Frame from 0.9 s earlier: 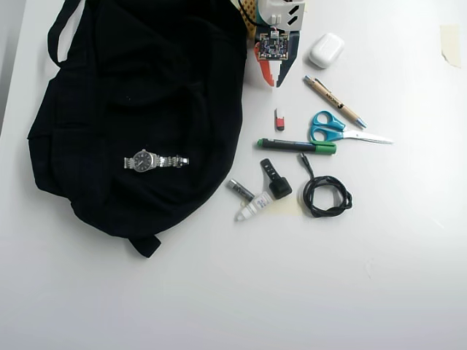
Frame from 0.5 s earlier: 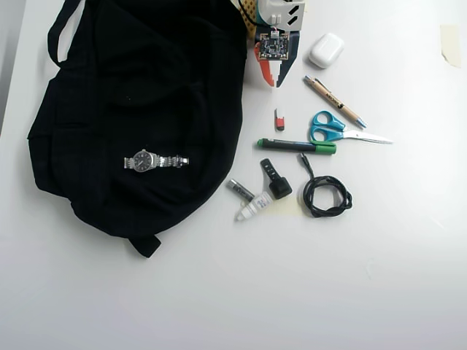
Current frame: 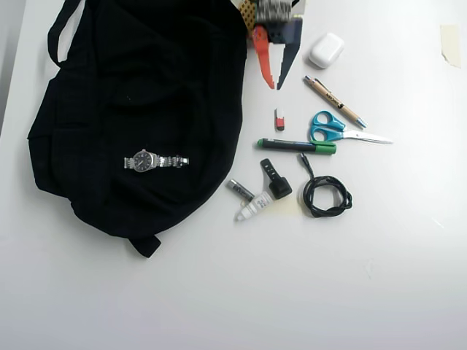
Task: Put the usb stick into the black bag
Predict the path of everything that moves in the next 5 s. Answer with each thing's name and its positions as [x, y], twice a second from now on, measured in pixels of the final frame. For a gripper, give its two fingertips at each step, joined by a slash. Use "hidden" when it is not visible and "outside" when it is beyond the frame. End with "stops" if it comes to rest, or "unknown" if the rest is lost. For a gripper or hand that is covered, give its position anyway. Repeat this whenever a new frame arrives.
robot gripper with orange and dark blue fingers: [273, 89]/[278, 90] [292, 94]/[301, 95] [276, 91]/[298, 93] [256, 101]/[286, 99] [255, 117]/[289, 115] [265, 121]/[299, 119] [279, 124]/[300, 121] [289, 124]/[297, 121] [277, 129]/[308, 125] [272, 105]/[307, 116] [274, 88]/[305, 114]

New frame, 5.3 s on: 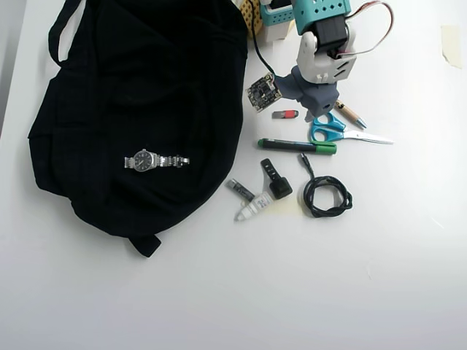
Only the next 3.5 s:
red and silver usb stick: [285, 114] [285, 114] hidden hidden [289, 130] [258, 129] [201, 106] [156, 88]
robot gripper with orange and dark blue fingers: [280, 91]/[306, 121] [278, 93]/[290, 130] [283, 105]/[289, 133] [289, 119]/[292, 134] [293, 125]/[296, 134] [276, 124]/[279, 131] [266, 98]/[270, 102] [258, 77]/[263, 79]

